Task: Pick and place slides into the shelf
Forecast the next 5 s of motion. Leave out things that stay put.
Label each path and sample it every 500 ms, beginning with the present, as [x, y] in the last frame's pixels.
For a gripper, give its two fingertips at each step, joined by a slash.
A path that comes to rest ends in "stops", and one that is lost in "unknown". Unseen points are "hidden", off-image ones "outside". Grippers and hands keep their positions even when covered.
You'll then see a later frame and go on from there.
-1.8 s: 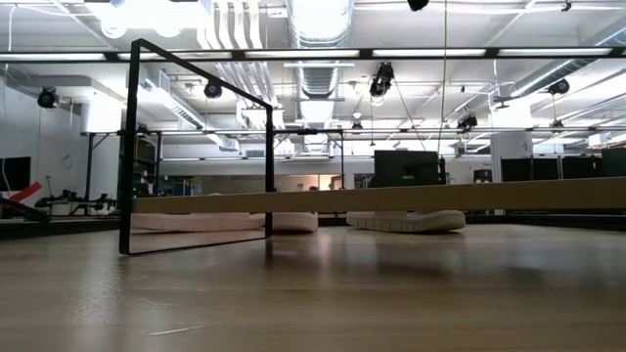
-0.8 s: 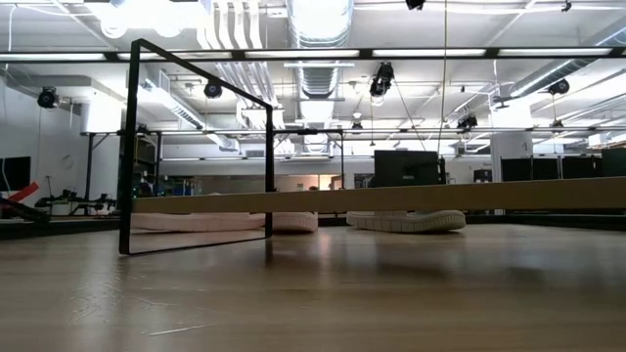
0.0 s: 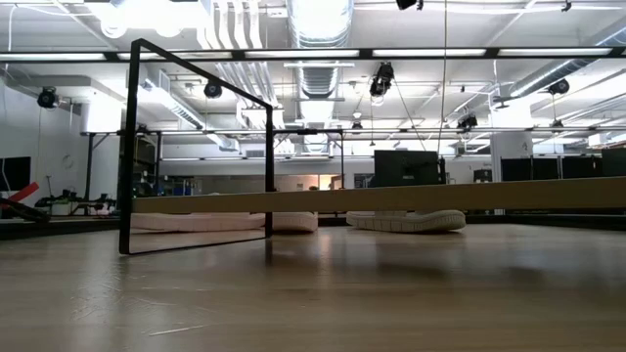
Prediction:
beige slide sandal: hidden hidden hidden [342, 1] [326, 6] [311, 11] [295, 21] [281, 45] [278, 68] [274, 81] [271, 90]
robot's left gripper: outside outside outside outside outside outside [260, 13]/[261, 16] [239, 42]/[239, 46] [235, 72]/[235, 75] [226, 87]/[226, 90] [227, 78]/[228, 99]

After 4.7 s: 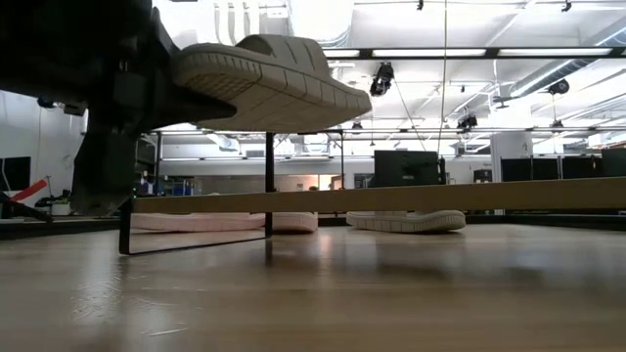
beige slide sandal: [272, 86] [270, 93] [268, 99] [266, 106] [264, 97] stops
robot's left gripper: [228, 88]/[228, 91] [229, 68]/[231, 95] [231, 39]/[229, 65] [226, 54]/[225, 80] [228, 33]/[229, 54] [228, 26]/[228, 47] [228, 28]/[228, 49] [227, 28]/[227, 50] [227, 28]/[226, 50] [228, 28]/[228, 50] [224, 21]/[224, 42]
robot's right gripper: outside outside outside outside outside [329, 3]/[338, 22] [324, 21]/[330, 48] [325, 53]/[329, 84] [302, 55]/[305, 87] [303, 73]/[303, 75] [304, 91]/[304, 91]

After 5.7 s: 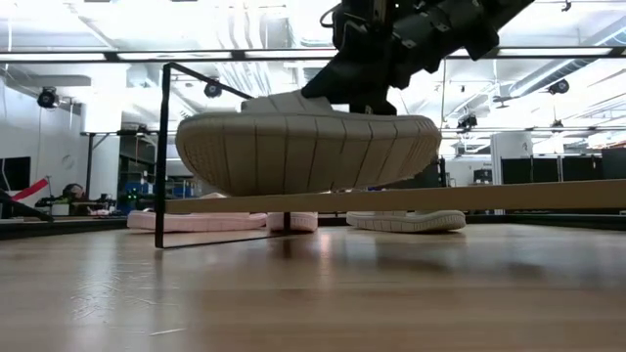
beige slide sandal: [306, 147] [291, 91] [293, 76] [293, 102] [270, 120] [258, 120] [248, 152] [252, 158] [258, 169] [260, 173] [260, 174]
robot's right gripper: [305, 95]/[305, 95] [317, 46]/[317, 46] [311, 26]/[311, 26] [327, 53]/[327, 53] [299, 78]/[299, 78] [293, 78]/[293, 78] [285, 112]/[285, 112] [284, 123]/[284, 123] [288, 135]/[282, 143] [303, 110]/[291, 131] outside

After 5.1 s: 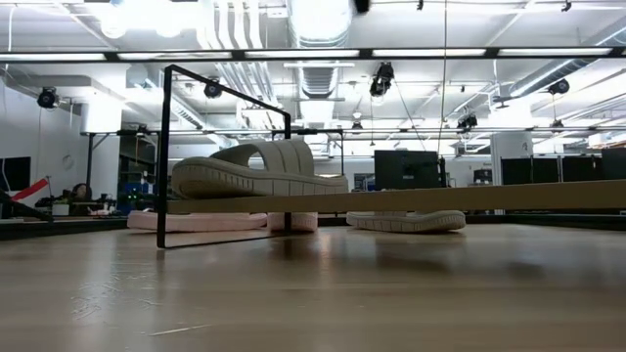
beige slide sandal: [406, 216] [406, 216] [406, 216] [406, 216] [406, 216] [406, 216] [406, 216] [406, 216] [406, 216] [404, 215] [398, 200]
robot's right gripper: outside outside outside outside [442, 57]/[438, 52] [417, 99]/[414, 96] [424, 164]/[415, 157] [427, 196]/[420, 184] [434, 205]/[428, 191] [420, 211]/[417, 196] [408, 204]/[408, 191]

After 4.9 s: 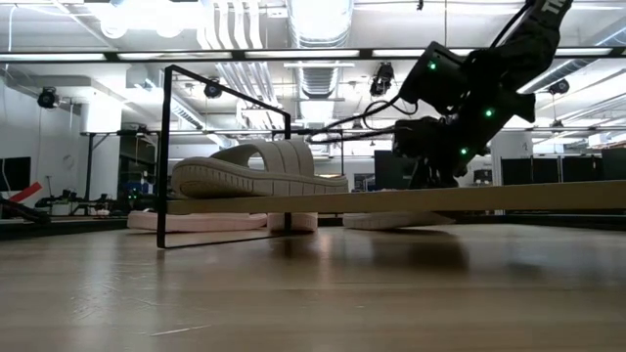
beige slide sandal: [398, 211] [397, 157] [395, 104] [389, 58] [360, 44] [332, 30] [309, 21] [301, 4] [287, 0] [267, 0] hidden
robot's right gripper: [410, 205]/[409, 191] [400, 187]/[400, 186] [410, 140]/[410, 140] [410, 28]/[410, 28] outside outside outside outside outside outside outside

